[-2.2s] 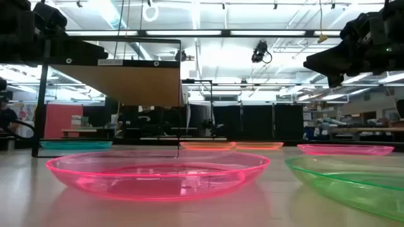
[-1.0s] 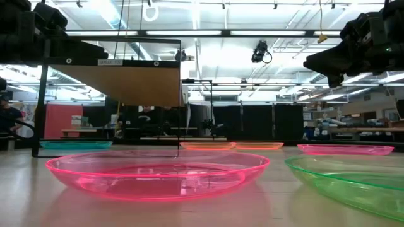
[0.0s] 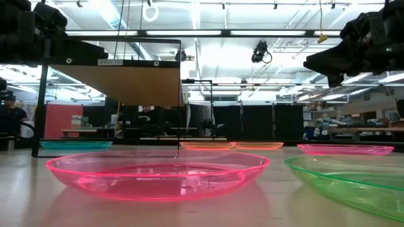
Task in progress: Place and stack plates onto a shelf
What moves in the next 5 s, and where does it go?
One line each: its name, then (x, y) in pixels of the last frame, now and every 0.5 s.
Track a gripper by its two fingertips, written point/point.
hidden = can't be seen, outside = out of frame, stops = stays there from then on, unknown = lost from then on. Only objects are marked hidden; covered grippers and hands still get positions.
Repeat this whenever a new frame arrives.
robot's right gripper: (306, 60)/(303, 65) (305, 55)/(303, 61) (308, 52)/(304, 58) (308, 49)/(304, 57) (309, 45)/(301, 63) (310, 26)/(300, 51) (290, 59)/(298, 73) (280, 103)/(293, 112) (274, 129)/(288, 138) (272, 138)/(286, 146) (272, 139)/(283, 145)

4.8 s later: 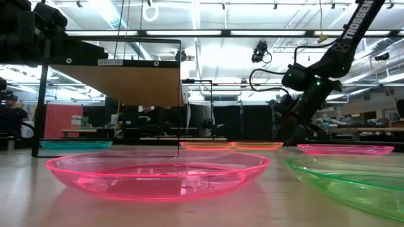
orange translucent plate: (259, 146) (259, 146) (256, 146) (255, 146) (256, 142) (254, 128) (246, 95) (223, 66) (181, 59) hidden hidden
robot's right gripper: (273, 138)/(284, 145) (273, 140)/(282, 145) (272, 144)/(277, 146) (274, 145)/(275, 146) (276, 144)/(276, 144) (275, 126)/(275, 127) (267, 96)/(267, 96) (246, 73)/(246, 73) (196, 64)/(196, 64) (172, 81)/(172, 81) (173, 85)/(173, 86)

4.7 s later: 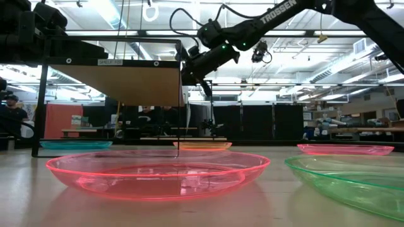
robot's left gripper: (108, 57)/(104, 52) (108, 57)/(104, 52) (108, 57)/(104, 52) (108, 57)/(104, 52) (108, 57)/(104, 52) (108, 57)/(104, 52) (108, 57)/(104, 52) (108, 44)/(105, 38) (103, 30)/(102, 23) (79, 17)/(81, 11) (80, 22)/(83, 19)
robot's right gripper: (172, 85)/(172, 85) (173, 85)/(173, 86) (173, 85)/(174, 86) (175, 86)/(175, 87) (177, 87)/(180, 90) (176, 85)/(181, 91) (183, 75)/(187, 81) (213, 55)/(217, 59) (237, 50)/(242, 54) (242, 52)/(246, 58) (241, 51)/(245, 57)

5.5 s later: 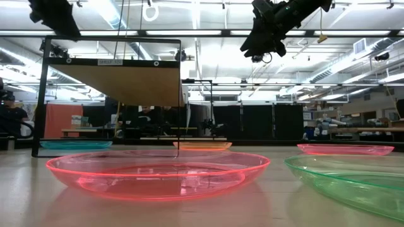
robot's left gripper: (79, 43)/(82, 42) (78, 79)/(82, 79) (83, 89)/(87, 88) (83, 99)/(88, 98) (76, 116)/(81, 115) (73, 125)/(78, 126) (72, 125)/(77, 126) (74, 125)/(79, 126) (77, 125)/(83, 126) (86, 124)/(92, 125) (85, 133)/(92, 134)

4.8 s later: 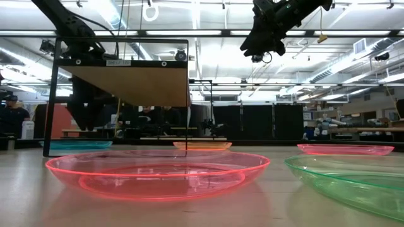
robot's left gripper: (84, 130)/(91, 130) (85, 134)/(91, 135) (84, 134)/(90, 135) (90, 133)/(92, 135) (85, 133)/(85, 135) (81, 138)/(81, 141) (82, 139)/(82, 141) (81, 141)/(82, 143) (81, 139)/(82, 142) (83, 139)/(85, 141) (87, 140)/(88, 142)

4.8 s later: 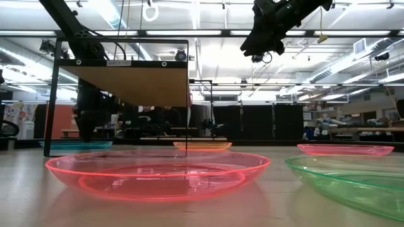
blue translucent plate: (76, 145) (76, 145) (75, 145) (76, 145) (84, 144) (89, 143) (83, 141) (79, 139) (83, 129) (84, 116) (85, 104)
robot's left gripper: (86, 140)/(88, 142) (87, 140)/(89, 142) (87, 141)/(89, 142) (86, 142)/(87, 143) (86, 142)/(87, 143) (86, 142)/(86, 142) (78, 141)/(78, 141) (78, 129)/(78, 129) (80, 108)/(80, 108) (87, 91)/(87, 91) (85, 78)/(85, 78)

